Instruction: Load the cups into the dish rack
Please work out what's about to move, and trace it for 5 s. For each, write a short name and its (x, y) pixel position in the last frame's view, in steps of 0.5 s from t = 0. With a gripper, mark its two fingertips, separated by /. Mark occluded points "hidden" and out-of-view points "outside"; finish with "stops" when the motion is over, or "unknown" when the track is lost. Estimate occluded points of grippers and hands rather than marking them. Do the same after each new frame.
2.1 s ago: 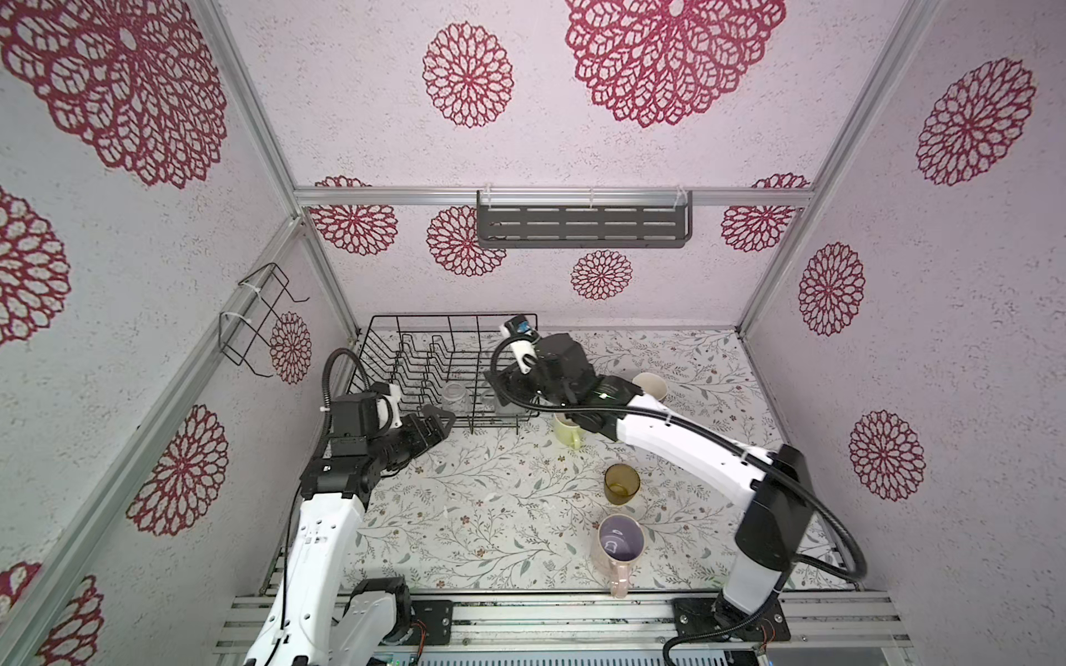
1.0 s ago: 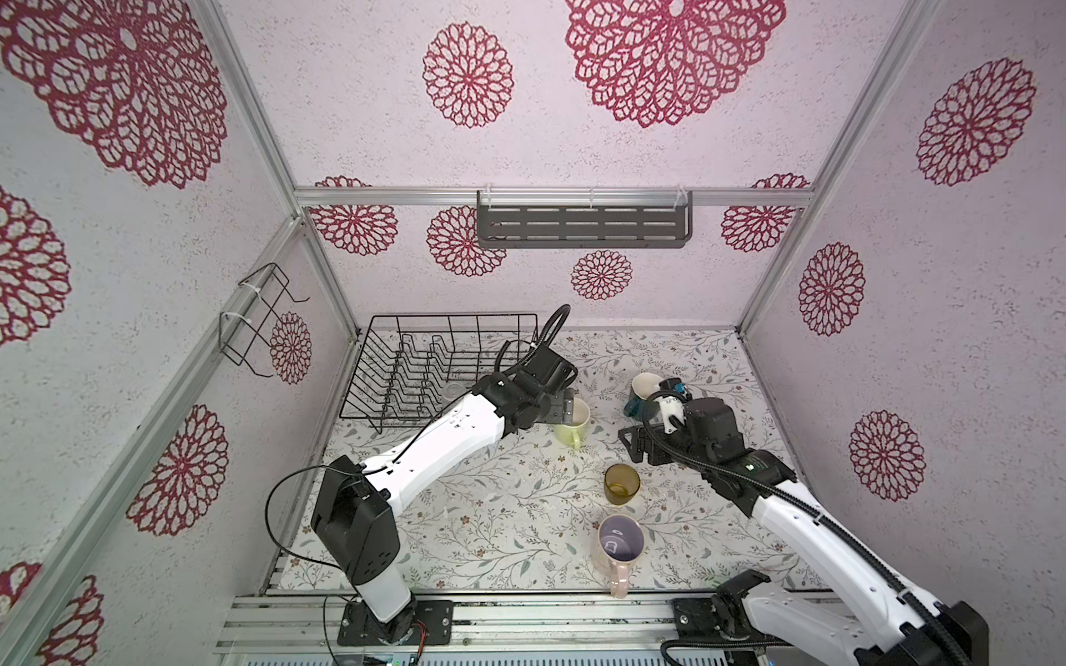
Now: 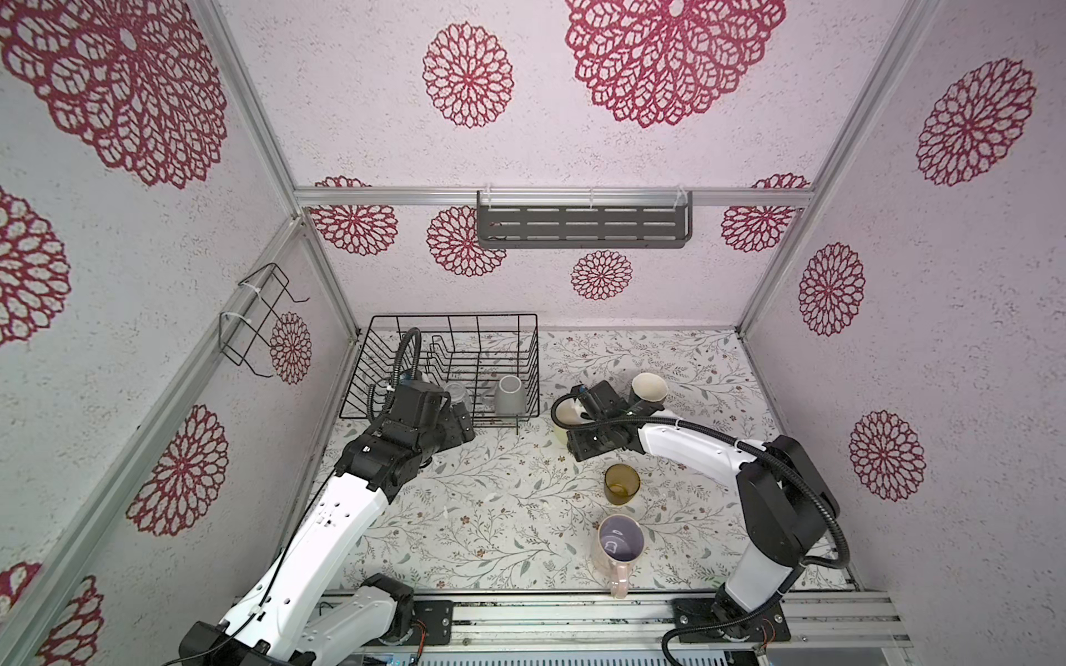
light green mug: (571, 423) (571, 423) (571, 423) (569, 411) (565, 388) (547, 369) (523, 370) (513, 373) (507, 379) stops
left gripper: (473, 431)/(465, 411) (472, 434)/(464, 414) (472, 436)/(463, 416) (480, 429)/(472, 411) (497, 411)/(487, 400) (516, 386)/(503, 386) (519, 373)/(506, 379) (516, 368)/(503, 376) (511, 369)/(498, 378) stops
right gripper: (573, 448)/(570, 433) (571, 446)/(568, 433) (570, 445)/(567, 433) (575, 437)/(572, 426) (570, 419)/(570, 411) (544, 403)/(548, 395) (518, 405)/(524, 396) (506, 406)/(513, 398) (501, 411)/(507, 402) stops

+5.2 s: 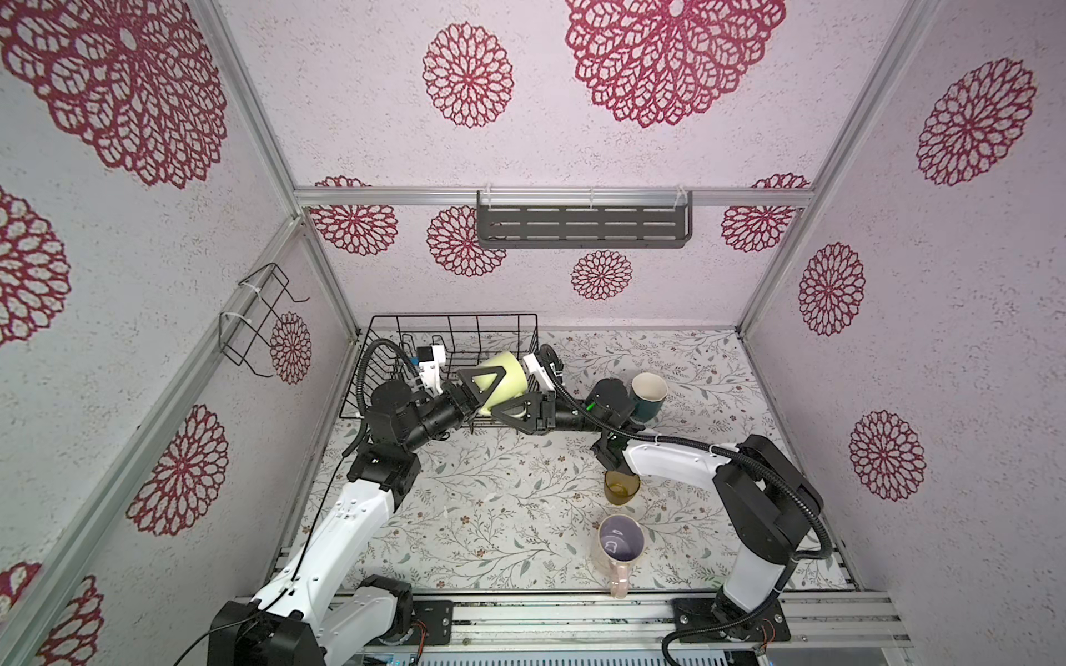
black wire dish rack: (445, 373) (445, 373) (445, 373) (445, 373) (459, 381) (472, 389) (486, 396) stops
light green mug: (500, 383) (486, 390) (466, 390) (455, 408) (452, 400) (454, 388) (476, 361) (484, 366) (492, 371) stops
grey mug: hidden (510, 395) (510, 395) (510, 395) (524, 404) (538, 413) (555, 421) stops
left gripper: (503, 370)/(493, 380) (493, 378)/(481, 385) (475, 378)/(463, 381) (465, 403)/(451, 396) (463, 396)/(450, 385) (467, 386)/(456, 371) (493, 361)/(490, 343) (501, 365)/(489, 352) (508, 368)/(489, 361) (515, 370)/(488, 366) (519, 363)/(488, 358)
right gripper: (493, 413)/(500, 405) (506, 411)/(511, 398) (520, 405)/(523, 396) (540, 401)/(538, 390) (550, 410)/(548, 398) (561, 418)/(560, 407) (578, 428)/(576, 418) (593, 429)/(591, 417) (609, 430)/(606, 416) (622, 432)/(618, 415) (623, 434)/(619, 417)

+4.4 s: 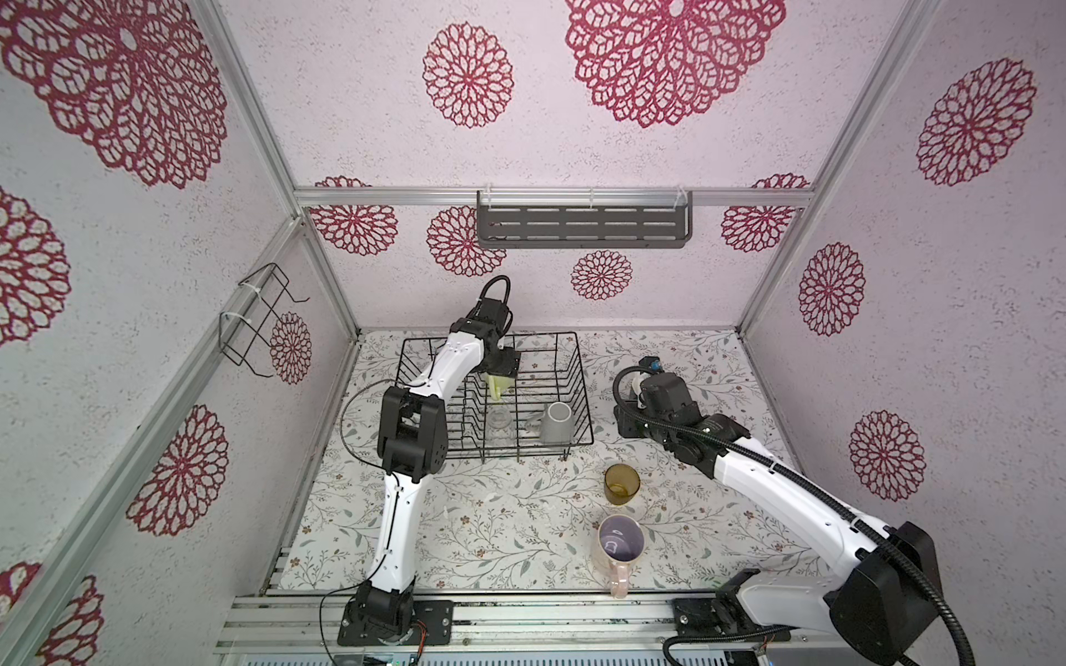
amber glass: (621, 483) (621, 483) (621, 483) (621, 483) (621, 481) (620, 480) (617, 457) (613, 420) (593, 435) (576, 450) (570, 446)
left gripper: (515, 371)/(488, 368) (518, 364)/(488, 360) (517, 359)/(503, 346) (511, 376)/(509, 356) (498, 398)/(495, 378) (485, 421)/(480, 401) (507, 421)/(498, 406) (551, 408)/(538, 401) (586, 430)/(576, 421) stops
right gripper: (621, 431)/(618, 415) (622, 434)/(619, 417) (628, 438)/(624, 420) (629, 447)/(623, 429) (627, 464)/(623, 448) (625, 481)/(623, 466) (626, 467)/(625, 453) (630, 433)/(630, 420) (611, 445)/(613, 431) (595, 453)/(596, 438) (588, 445)/(591, 431)

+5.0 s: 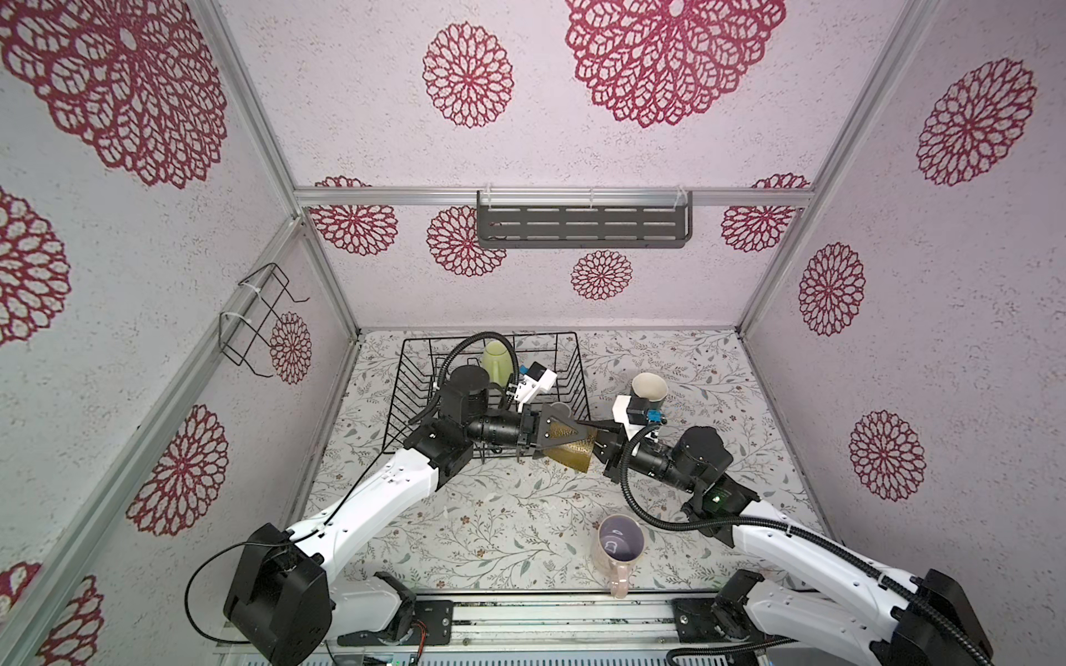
amber glass: (570, 446) (570, 444) (562, 426) (541, 398) (522, 387) (506, 391) (500, 397) stops
left gripper: (588, 435)/(576, 430) (588, 432)/(576, 428) (578, 414)/(567, 412) (553, 388)/(541, 385) (532, 382)/(520, 371) (521, 391)/(495, 388) (516, 398)/(484, 398) (516, 400)/(483, 400) (521, 400)/(478, 401) (510, 384)/(492, 372) (482, 420)/(472, 403)
right gripper: (588, 445)/(591, 431) (588, 445)/(589, 416) (602, 457)/(597, 419) (624, 486)/(611, 448) (642, 504)/(633, 473) (645, 501)/(639, 469) (646, 500)/(641, 469) (646, 501)/(641, 470) (645, 501)/(640, 470) (649, 495)/(647, 465) (636, 485)/(634, 458)

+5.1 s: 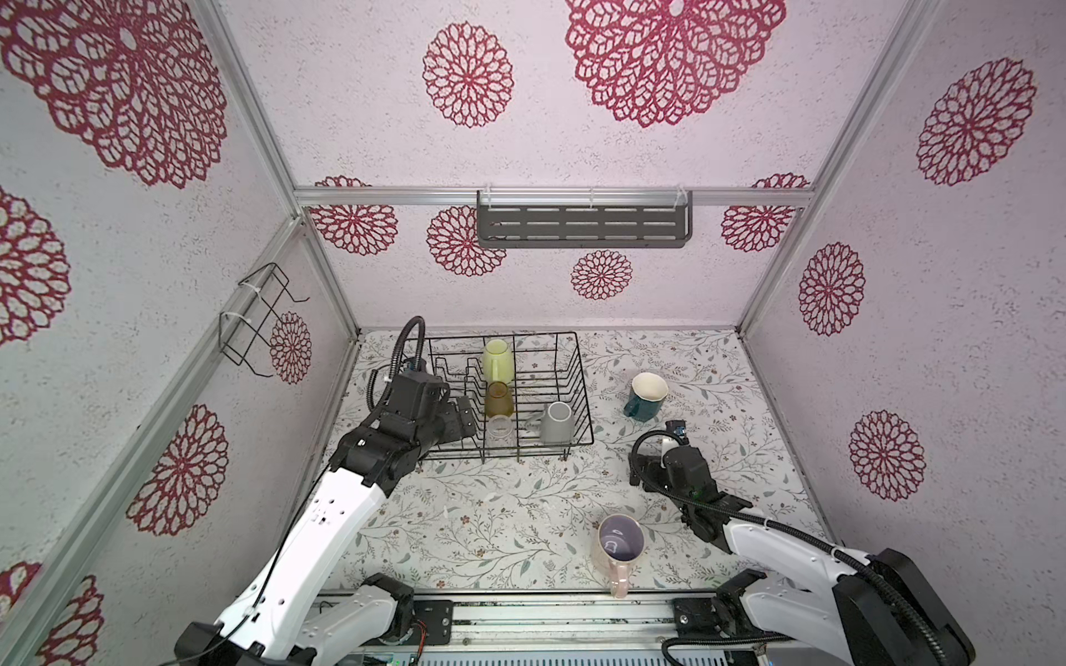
teal mug: (645, 396) hidden hidden hidden hidden (643, 385) (625, 367) (600, 362) (575, 366) (550, 386) (541, 383)
left gripper: (476, 428)/(468, 410) (465, 440)/(456, 421) (466, 440)/(458, 420) (466, 440)/(458, 420) (470, 438)/(461, 420) (474, 435)/(464, 420) (502, 420)/(490, 405) (533, 407)/(518, 396) (556, 397)/(539, 391) (548, 388)/(531, 388) (544, 380)/(529, 384)
right gripper: (633, 483)/(631, 456) (618, 415)/(625, 395) (616, 401)/(626, 391) (621, 405)/(630, 396) (628, 409)/(635, 399) (636, 413)/(639, 401) (624, 402)/(626, 393) (597, 397)/(602, 390) (571, 401)/(578, 394) (543, 421)/(550, 413) (536, 416)/(542, 408)

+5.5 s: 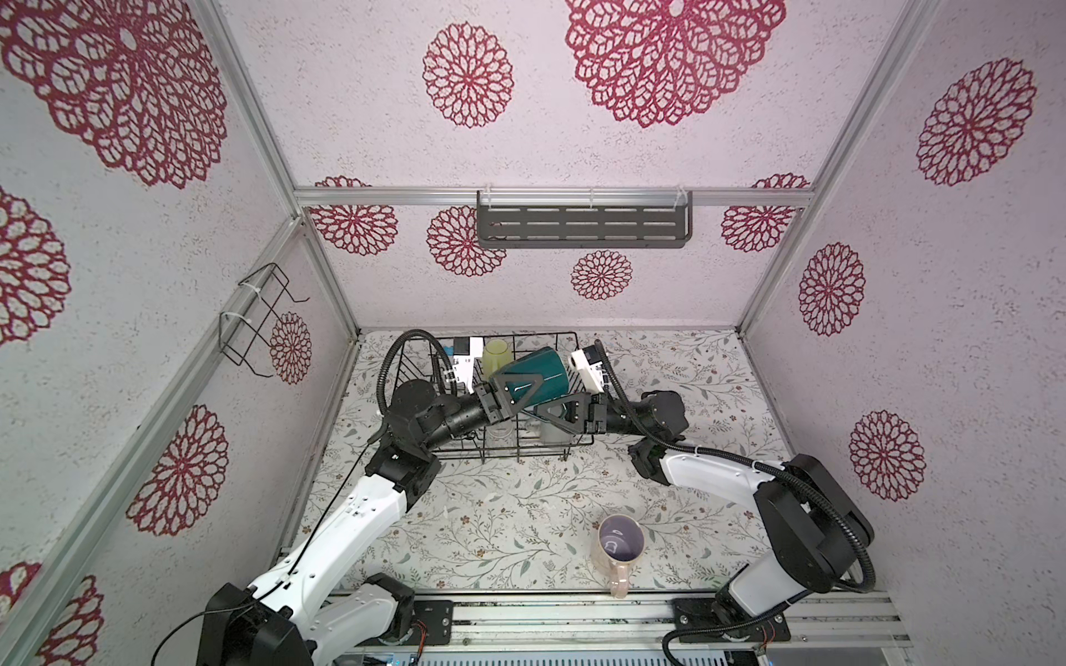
teal mug: (533, 380) (516, 380) (508, 370) (512, 369) (525, 362) (531, 367) (533, 375) stops
left gripper: (541, 378)/(526, 381) (525, 380)/(511, 380) (516, 375)/(503, 368) (518, 381)/(511, 362) (537, 369)/(525, 353) (549, 371)/(521, 364) (550, 376)/(520, 371) (552, 374)/(520, 369) (556, 367)/(521, 364) stops
right gripper: (530, 411)/(536, 403) (556, 403)/(561, 386) (591, 408)/(598, 390) (659, 423)/(654, 397) (676, 457)/(683, 435) (673, 470)/(683, 449) (669, 478)/(679, 458) stops

